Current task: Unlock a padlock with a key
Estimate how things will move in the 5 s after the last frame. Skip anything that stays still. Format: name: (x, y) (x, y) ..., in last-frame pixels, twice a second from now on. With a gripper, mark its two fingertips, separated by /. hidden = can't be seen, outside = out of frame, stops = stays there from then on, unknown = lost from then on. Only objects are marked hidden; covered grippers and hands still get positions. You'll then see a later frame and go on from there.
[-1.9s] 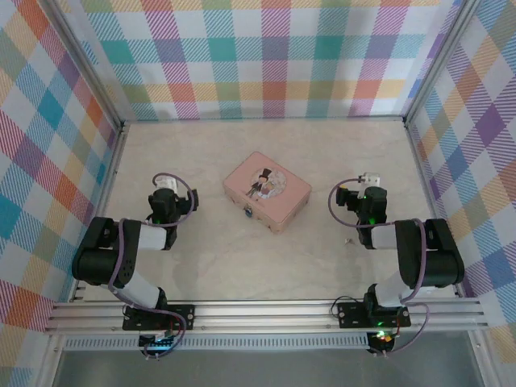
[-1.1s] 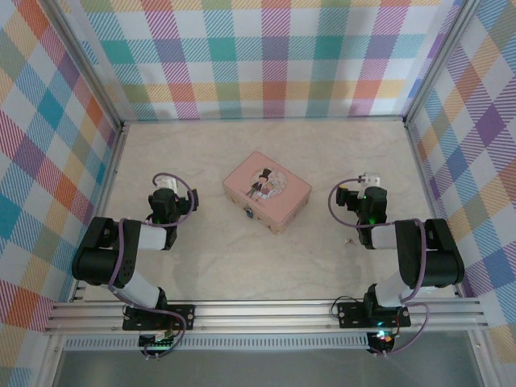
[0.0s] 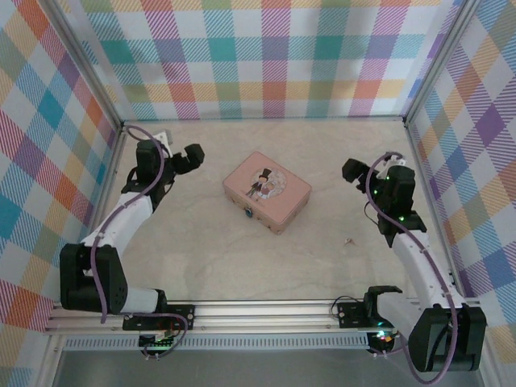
small blue padlock: (248, 212) (248, 212) (254, 218) (258, 215) (261, 213) (267, 210) (267, 210) (267, 210) (267, 210) hidden hidden
robot's left gripper: (173, 156)/(198, 149) (224, 165)/(243, 161) (236, 179)/(253, 177) (223, 197)/(242, 195) (219, 193)/(239, 190) (231, 185)/(250, 182) (225, 182)/(249, 179) (224, 191)/(249, 191) (251, 220)/(275, 226) (260, 223)/(285, 230) (260, 222)/(284, 230)
robot's right gripper: (351, 160)/(374, 171) (318, 192)/(335, 205) (300, 197)/(316, 210) (285, 180)/(297, 188) (279, 174)/(291, 180) (288, 166)/(301, 173) (293, 170)/(309, 178) (323, 181)/(344, 189) (341, 214)/(359, 222) (347, 237)/(360, 247) (347, 231)/(358, 244)

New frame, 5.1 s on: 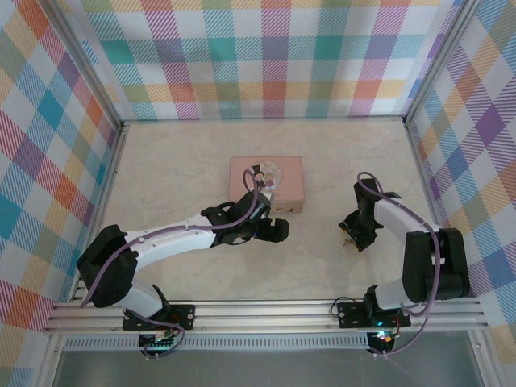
small silver keys on ring: (348, 241) (347, 240) (345, 240) (346, 219) (337, 180) (323, 166) (317, 160) (313, 158) (310, 157) (309, 160) (299, 158)
robot's left gripper: (260, 222)/(284, 230) (260, 222)/(284, 230) (258, 222)/(283, 229) (254, 217)/(280, 224) (255, 192)/(277, 194) (294, 168)/(307, 166) (304, 164)/(312, 161) (303, 163)/(311, 160) (302, 160)/(308, 158) (303, 159)/(308, 157) (287, 160)/(296, 156)
robot's right gripper: (346, 231)/(356, 244) (347, 234)/(353, 242) (349, 236)/(349, 237) (350, 217)/(350, 218) (342, 172)/(343, 172) (329, 161)/(329, 162) (321, 157)/(322, 158) (316, 155)/(317, 156) (315, 155)/(315, 155) (312, 158)/(312, 158) (307, 158)/(307, 159)

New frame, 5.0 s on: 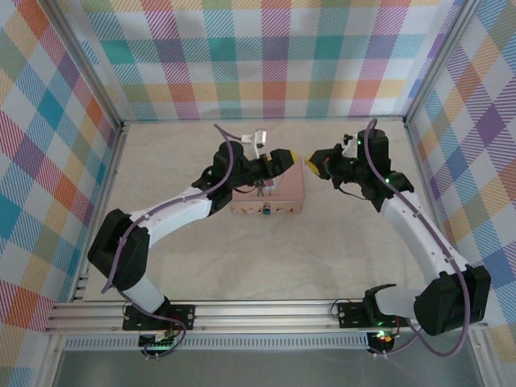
small silver keys on ring: (299, 158) (282, 166) (279, 175) (280, 172) (281, 169) (282, 166) stops
robot's left gripper: (287, 160)/(297, 156) (266, 163)/(278, 164) (267, 171)/(277, 177) (276, 162)/(283, 171) (282, 164)/(286, 171) (284, 167)/(285, 170) (282, 165)/(286, 172) (289, 170)/(292, 175) (286, 168)/(292, 177) (286, 166)/(290, 173) (288, 168)/(289, 170)
robot's right gripper: (307, 158)/(307, 159) (300, 164)/(301, 164) (297, 167)/(298, 167) (285, 167)/(285, 167) (284, 167)/(284, 167) (285, 165)/(285, 165) (285, 165)/(286, 165) stops

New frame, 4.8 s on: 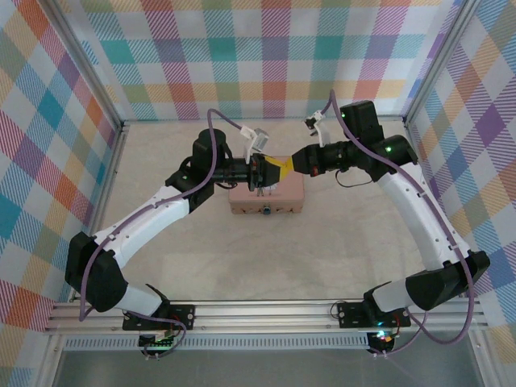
robot's right gripper: (288, 163)/(289, 163) (290, 162)/(290, 162) (297, 163)/(303, 162) (293, 167)/(296, 166) (288, 171)/(289, 170) (288, 170)/(289, 170) (289, 167)/(289, 167) stops

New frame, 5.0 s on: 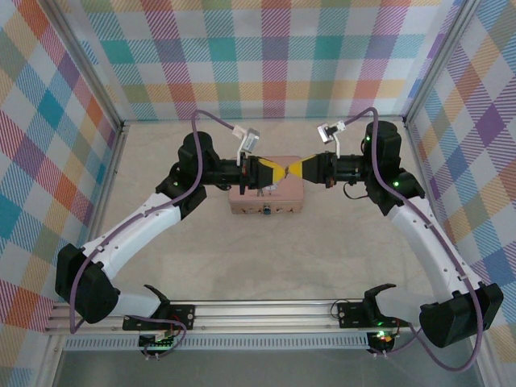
small silver keys on ring: (286, 171) (287, 174) (285, 174) (286, 175) (286, 173) (286, 158) (284, 148) (281, 148) (280, 150) (280, 152) (276, 180)
robot's left gripper: (284, 171)/(284, 171) (282, 175)/(282, 175) (283, 175)/(283, 175) (285, 177)/(285, 177) (272, 164)/(278, 170) (253, 153)/(263, 155) (270, 145)/(276, 146) (277, 139)/(279, 141) (278, 141)/(279, 141) (275, 149)/(275, 149) (268, 178)/(268, 178)
robot's right gripper: (292, 167)/(292, 167) (293, 167)/(296, 164) (289, 172)/(292, 169) (290, 171)/(290, 171) (290, 170)/(291, 169) (293, 150)/(294, 150) (290, 143)/(290, 143) (287, 143)/(287, 143) (288, 141)/(288, 141) (290, 156)/(297, 159) (293, 174)/(303, 175)

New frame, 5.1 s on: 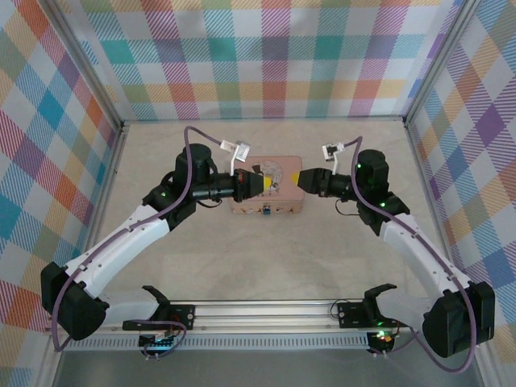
robot's left gripper: (269, 181)/(269, 181) (275, 183)/(275, 183) (276, 181)/(276, 181) (276, 182)/(276, 182) (276, 181)/(276, 181) (276, 181)/(276, 181) (249, 172)/(260, 175) (221, 186)/(243, 183) (221, 189)/(245, 185) (244, 210)/(265, 209) (257, 212)/(278, 214)
robot's right gripper: (292, 176)/(298, 176) (288, 180)/(289, 178) (282, 186)/(282, 184) (282, 182)/(282, 181) (281, 185)/(281, 184) (282, 185)/(282, 185) (291, 180)/(291, 180) (319, 165)/(319, 165) (320, 151)/(321, 151) (302, 139)/(303, 139) (300, 151)/(301, 151)

